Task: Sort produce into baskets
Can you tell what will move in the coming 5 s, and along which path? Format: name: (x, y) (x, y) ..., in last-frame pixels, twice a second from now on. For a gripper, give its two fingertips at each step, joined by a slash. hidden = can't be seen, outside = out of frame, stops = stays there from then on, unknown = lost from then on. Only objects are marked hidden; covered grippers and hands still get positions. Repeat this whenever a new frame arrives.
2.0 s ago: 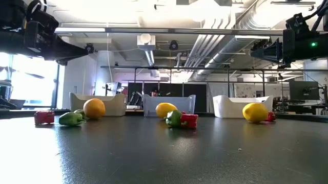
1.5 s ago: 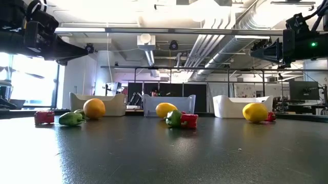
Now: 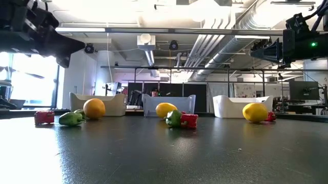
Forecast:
green pepper: (71, 119) (71, 119) (71, 119) (71, 119) (71, 119) (71, 119) (71, 119) (72, 119) (78, 115) (124, 90) (147, 76)
left gripper: (85, 45)/(85, 46) (80, 22)/(77, 26) (77, 11)/(73, 17) (86, 44)/(83, 48) (94, 51)/(93, 54) (90, 70)/(89, 70) (68, 96)/(78, 97) (56, 119)/(72, 117) (67, 122)/(76, 119) (119, 95)/(123, 93) (145, 81)/(148, 78)

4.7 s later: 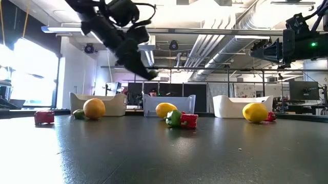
green pepper: (152, 75) (143, 77) (148, 85) (159, 95) (159, 102) (155, 111) (150, 113) stops
left gripper: (150, 80)/(153, 77) (141, 81)/(144, 79) (146, 88)/(149, 86) (157, 98)/(159, 96) (157, 102)/(160, 101) (158, 100)/(161, 100) (168, 93)/(170, 92) (175, 85)/(176, 84) (161, 72)/(161, 70) (147, 74)/(147, 73) (142, 73)/(142, 72)
right gripper: (250, 54)/(250, 53) (250, 54)/(250, 53) (250, 54)/(250, 53) (250, 54)/(250, 53) (250, 54)/(250, 53) (250, 54)/(250, 53) (250, 54)/(250, 53) (250, 54)/(250, 53) (250, 54)/(250, 53) (250, 54)/(250, 53) (250, 70)/(249, 69)

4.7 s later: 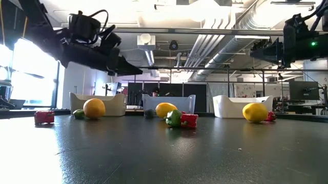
yellow lemon: (255, 112) (255, 112) (255, 112) (255, 112) (255, 112) (233, 85) (231, 96) (230, 102) hidden hidden hidden
left gripper: (143, 73)/(142, 72) (142, 73)/(142, 72) (141, 77)/(141, 75) (140, 79)/(140, 78) stops
right gripper: (250, 55)/(250, 54) (250, 81)/(248, 79) (248, 90)/(244, 88) (261, 104)/(245, 99) (265, 118)/(248, 111) (236, 89)/(233, 87) (235, 96)/(229, 94) (236, 102)/(226, 100) (236, 104)/(226, 100) (233, 87)/(228, 84) (243, 73)/(241, 71)

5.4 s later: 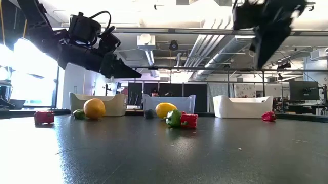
small red pepper: hidden hidden hidden hidden hidden hidden (199, 90) (183, 84) (178, 81) (176, 78) (175, 76)
left gripper: (142, 76)/(141, 75) (139, 71)/(139, 70) (138, 75)/(138, 74) (138, 76)/(138, 75) (138, 76)/(138, 75) (138, 76)/(138, 75) (139, 72)/(140, 72) (144, 73)/(144, 72) (154, 64)/(154, 64) (166, 53)/(165, 54) (177, 65)/(175, 67)
right gripper: (259, 69)/(256, 67) outside outside outside outside outside (202, 89)/(199, 87) (185, 84)/(183, 82) (179, 80)/(178, 78) (178, 78)/(177, 76) (177, 75)/(176, 74)

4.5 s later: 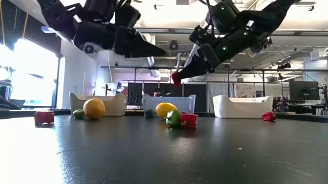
small red pepper: (176, 78) (175, 76) (175, 75) (175, 75) (173, 77) (159, 74) (123, 81) (109, 99) hidden hidden hidden
left gripper: (166, 53)/(165, 54) (177, 65)/(175, 67) (178, 64)/(175, 65) (177, 65)/(175, 66) (174, 67)/(174, 68) (160, 65)/(159, 64) (125, 75)/(125, 74) (112, 95)/(113, 94) (119, 81)/(120, 80) (127, 68)/(127, 67) (132, 55)/(132, 55)
right gripper: (178, 78)/(177, 76) (177, 75)/(176, 74) (177, 74)/(176, 73) (177, 74)/(176, 73) (175, 75)/(174, 74) (176, 79)/(176, 78) (177, 81)/(176, 79) (177, 81)/(176, 79) (176, 82)/(175, 80) (174, 84)/(174, 82) (176, 85)/(175, 83)

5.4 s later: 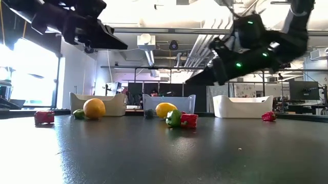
yellow lemon: hidden hidden hidden hidden hidden hidden hidden hidden (37, 101) (95, 78) (153, 55)
left gripper: (128, 48)/(127, 47) (91, 43)/(95, 38) (32, 29)/(44, 27) outside outside outside outside outside (25, 108)/(49, 102) (88, 82)/(99, 81) (152, 57)/(150, 60)
right gripper: (186, 83)/(185, 82) (193, 83)/(192, 82) (196, 90)/(195, 88) (205, 91)/(203, 88) (217, 96)/(214, 94) (217, 97)/(215, 95) (217, 97)/(215, 95) (218, 98)/(215, 95) (211, 94)/(208, 91) (194, 81)/(192, 77) (177, 68)/(175, 64)

